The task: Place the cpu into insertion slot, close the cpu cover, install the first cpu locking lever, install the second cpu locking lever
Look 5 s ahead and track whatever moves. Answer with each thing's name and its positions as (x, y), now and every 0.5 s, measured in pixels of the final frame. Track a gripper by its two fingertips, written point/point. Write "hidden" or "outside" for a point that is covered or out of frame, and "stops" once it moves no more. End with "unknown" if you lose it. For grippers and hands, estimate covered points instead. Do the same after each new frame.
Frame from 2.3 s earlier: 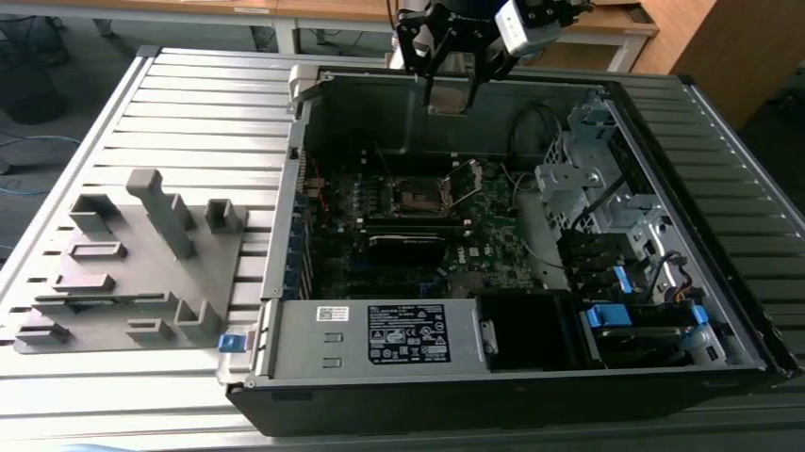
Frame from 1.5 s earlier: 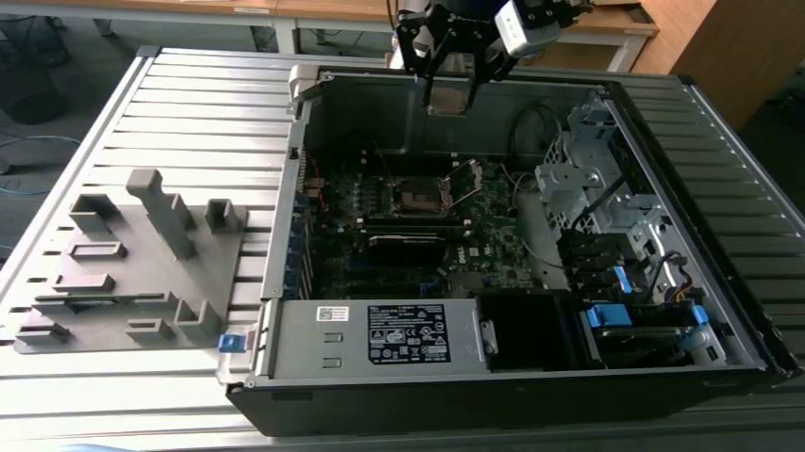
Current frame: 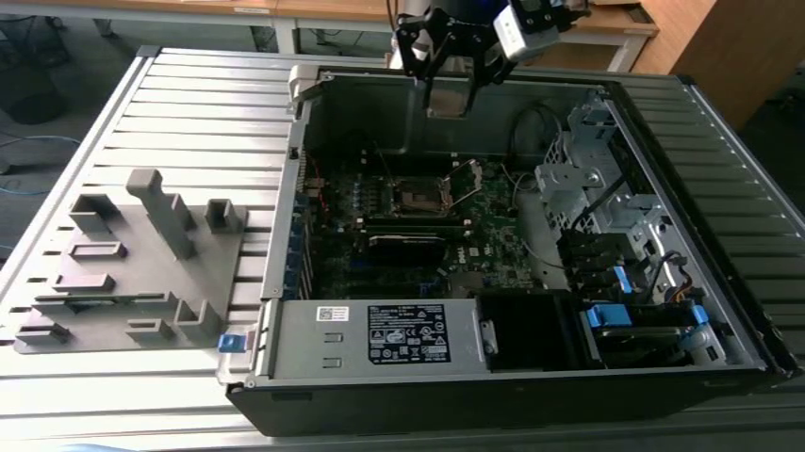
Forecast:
gripper: (464, 108)/(430, 107) (464, 110)/(429, 108) (464, 110)/(429, 109) (463, 112)/(429, 111) (463, 113)/(429, 112) (463, 114)/(429, 113) (463, 115)/(429, 114) (463, 115)/(429, 114) (462, 117)/(428, 116) (462, 121)/(428, 120) (461, 124)/(428, 122)

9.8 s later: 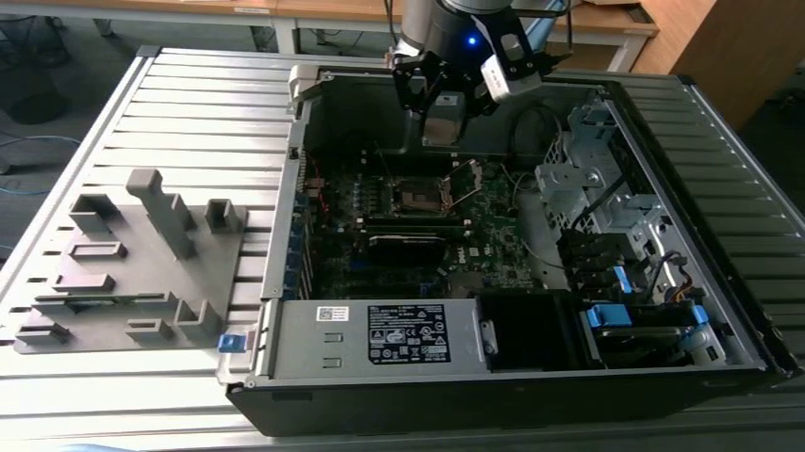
silver CPU chip: (440, 132) (440, 132) (440, 133) (440, 134) (439, 135) (437, 140) (436, 144) (435, 147) stops
gripper: (458, 134)/(425, 134) (458, 135)/(425, 134) (458, 136)/(425, 135) (458, 136)/(425, 135) (457, 138)/(425, 137) (455, 142)/(423, 141) (454, 146)/(422, 146) (453, 149)/(421, 149) stops

